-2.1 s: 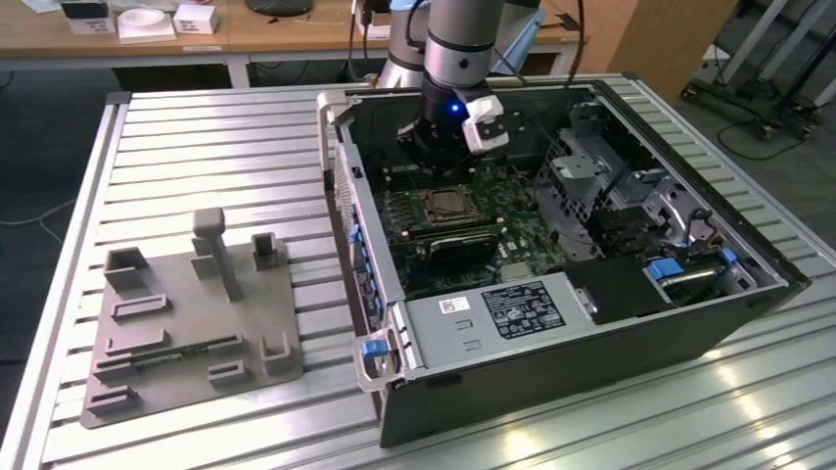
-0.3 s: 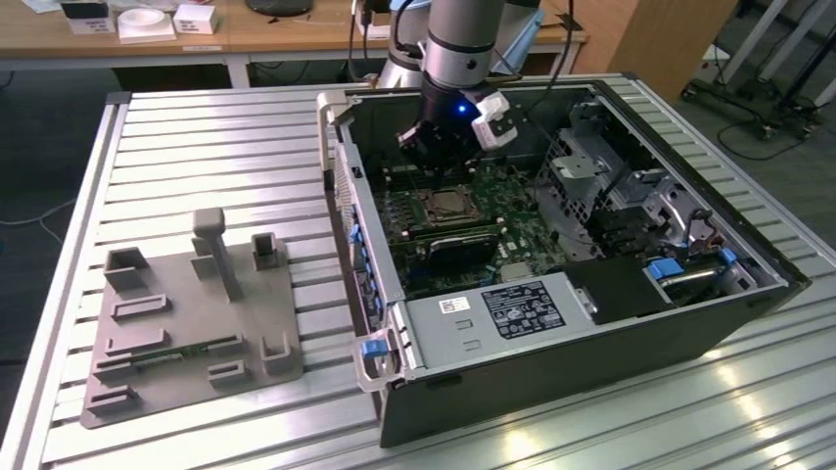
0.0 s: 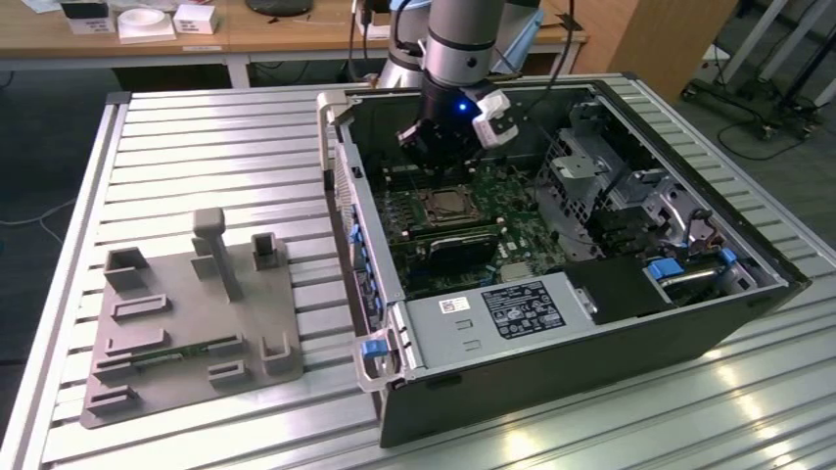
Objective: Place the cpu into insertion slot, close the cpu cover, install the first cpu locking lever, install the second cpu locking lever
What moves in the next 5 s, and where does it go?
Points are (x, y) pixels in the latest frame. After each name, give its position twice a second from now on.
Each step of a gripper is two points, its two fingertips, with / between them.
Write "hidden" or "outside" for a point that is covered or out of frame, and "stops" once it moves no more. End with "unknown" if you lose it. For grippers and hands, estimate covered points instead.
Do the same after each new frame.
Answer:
gripper: (436, 186)/(436, 186) (436, 182)/(436, 182) (437, 177)/(437, 178) (438, 173)/(438, 173) (439, 170)/(438, 170) (439, 169)/(438, 170) (431, 170)/(431, 171) (418, 173)/(418, 173) (407, 175)/(407, 175) stops

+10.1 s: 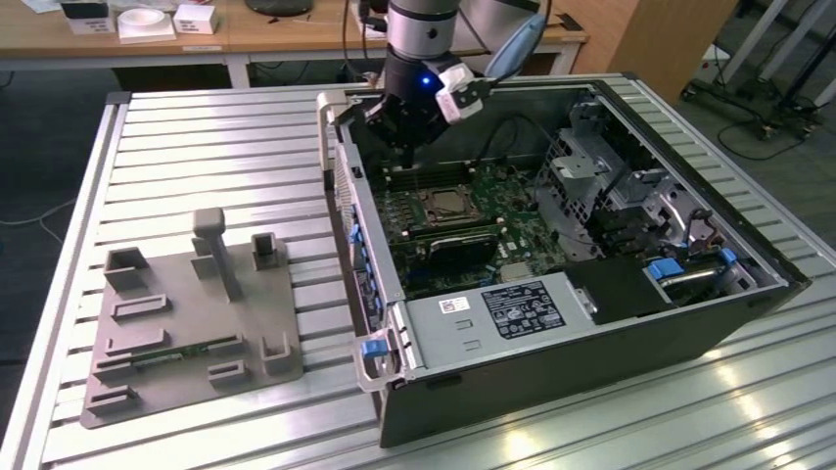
metal cpu locking lever: (414, 176) (418, 175) (425, 175) (434, 176) stops
gripper: (408, 167)/(407, 167) (413, 166)/(413, 166) (419, 166)/(419, 166) (425, 165)/(425, 165) (429, 164)/(429, 164) (429, 164)/(429, 164) (429, 164)/(429, 164) (429, 164)/(429, 164) (432, 167)/(431, 167) (435, 170)/(434, 170) (439, 171)/(439, 171)

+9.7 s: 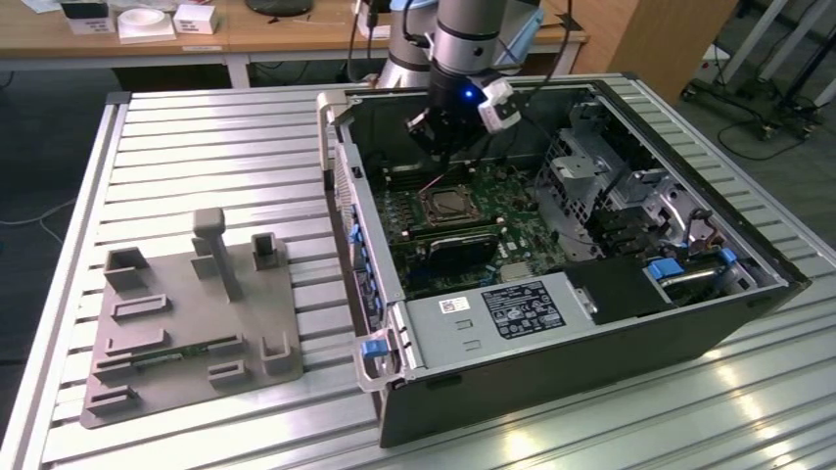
gripper: (441, 172)/(441, 172) (445, 172)/(444, 172) (448, 174)/(448, 174) (450, 178)/(450, 178) (451, 180)/(451, 180) stops

